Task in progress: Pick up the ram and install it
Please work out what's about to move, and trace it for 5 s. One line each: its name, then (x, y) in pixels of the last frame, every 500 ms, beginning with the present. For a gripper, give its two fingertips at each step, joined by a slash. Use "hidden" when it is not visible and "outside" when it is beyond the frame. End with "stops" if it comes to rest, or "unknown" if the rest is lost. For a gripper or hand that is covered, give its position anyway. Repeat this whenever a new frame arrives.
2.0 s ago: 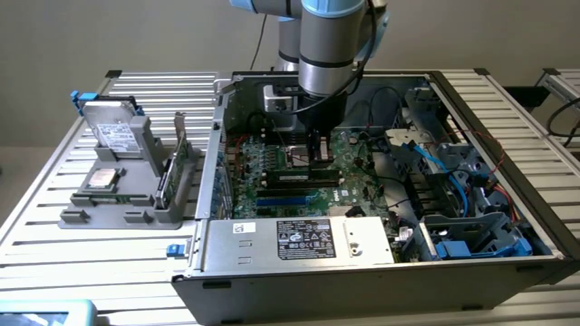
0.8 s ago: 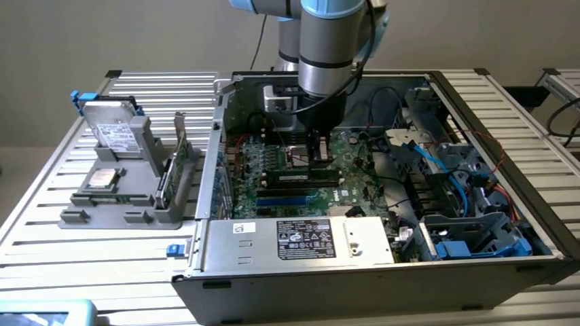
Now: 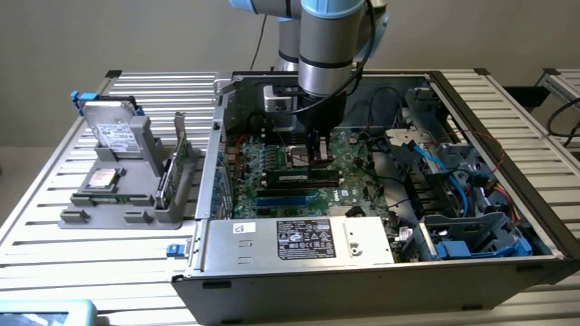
gripper: (313, 174)/(313, 176) (313, 175)/(313, 176) (313, 175)/(314, 176) (313, 174)/(314, 178) (314, 169)/(316, 178) (321, 167)/(323, 176) (323, 166)/(326, 174) (323, 166)/(325, 174) (323, 166)/(325, 174) stops

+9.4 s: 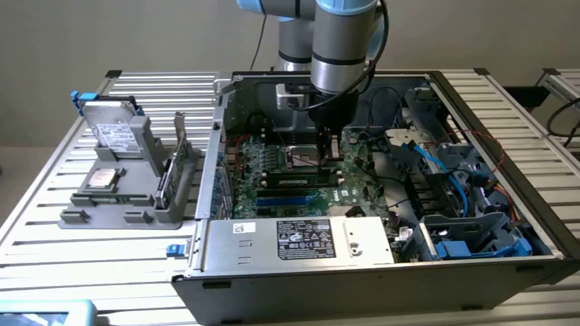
gripper: (323, 175)/(323, 175) (323, 175)/(323, 175) (319, 173)/(319, 173) (309, 173)/(309, 173) (299, 173)/(299, 173) (295, 174)/(295, 174) stops

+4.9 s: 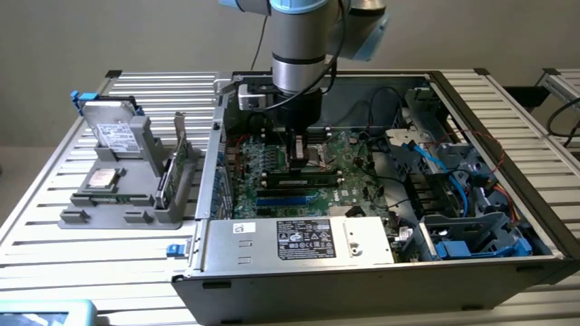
gripper: (294, 176)/(294, 176) (294, 177)/(294, 177) (294, 177)/(295, 177) (296, 172)/(296, 172) (302, 169)/(302, 170) (310, 169)/(310, 169) stops

